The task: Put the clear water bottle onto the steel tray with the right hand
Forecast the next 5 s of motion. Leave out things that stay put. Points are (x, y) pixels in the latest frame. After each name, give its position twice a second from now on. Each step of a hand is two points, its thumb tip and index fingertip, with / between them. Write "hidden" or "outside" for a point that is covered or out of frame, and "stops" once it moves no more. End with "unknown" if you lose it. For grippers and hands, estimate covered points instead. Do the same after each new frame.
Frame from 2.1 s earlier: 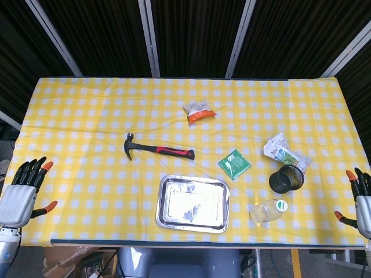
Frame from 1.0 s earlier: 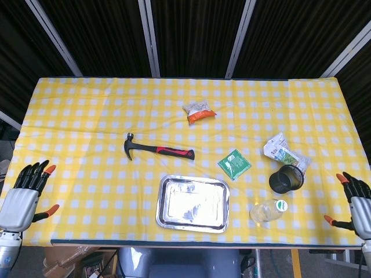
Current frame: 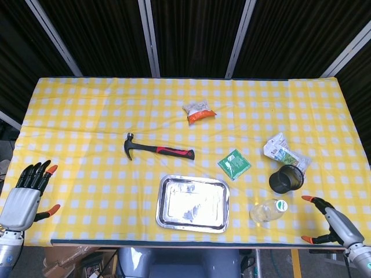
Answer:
clear plastic water bottle: (267, 211) (267, 211) (267, 211) (267, 211) (268, 211) (259, 210) (235, 209) (220, 204) (229, 194) (237, 190) (231, 204)
left hand: (60, 205)/(57, 166) (61, 205)/(59, 166) (62, 205)/(61, 166) (63, 204)/(61, 166) (63, 204)/(61, 165) (60, 203)/(57, 164) (58, 202)/(54, 162) (56, 201)/(50, 161) (53, 199)/(45, 160) stops
right hand: (301, 237)/(302, 197) (280, 236)/(277, 197) (266, 230)/(264, 193) (259, 226)/(257, 199) (256, 219)/(257, 205) (247, 218)/(247, 203) (223, 218)/(223, 202) (209, 214)/(209, 198) (216, 204)/(216, 186) (223, 201)/(223, 184) (219, 216)/(218, 200)

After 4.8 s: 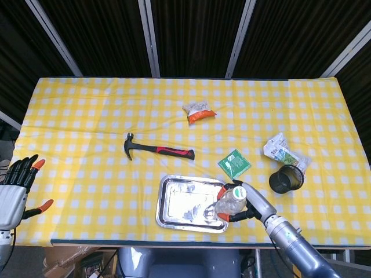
clear plastic water bottle: (231, 202) (231, 207) (264, 184) (246, 209) (227, 214) (262, 207) (268, 209) (222, 212) (225, 208) (269, 204) (252, 210)
left hand: (53, 200)/(45, 160) (53, 200)/(45, 159) (53, 200)/(45, 160) (54, 200)/(46, 160) (56, 200)/(49, 160) (55, 199)/(48, 160) (57, 201)/(50, 161) (59, 201)/(53, 161) stops
right hand: (219, 214)/(218, 199) (219, 218)/(219, 202) (248, 196)/(247, 178) (233, 222)/(231, 205) (214, 226)/(213, 209) (248, 216)/(247, 199) (254, 219)/(253, 202) (210, 223)/(208, 206) (212, 218)/(211, 202) (254, 213)/(254, 197) (239, 220)/(237, 204)

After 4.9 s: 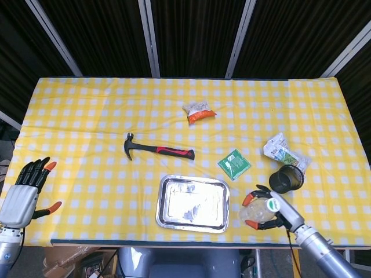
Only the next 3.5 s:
clear plastic water bottle: (259, 211) (224, 207) (203, 203) (205, 207) (205, 210) (202, 212) stops
right hand: (245, 221)/(243, 205) (212, 217)/(211, 201) (192, 212)/(191, 198) (194, 216)/(194, 202) (195, 219)/(194, 205) (195, 225)/(191, 203) (207, 231)/(200, 199) (240, 227)/(234, 193)

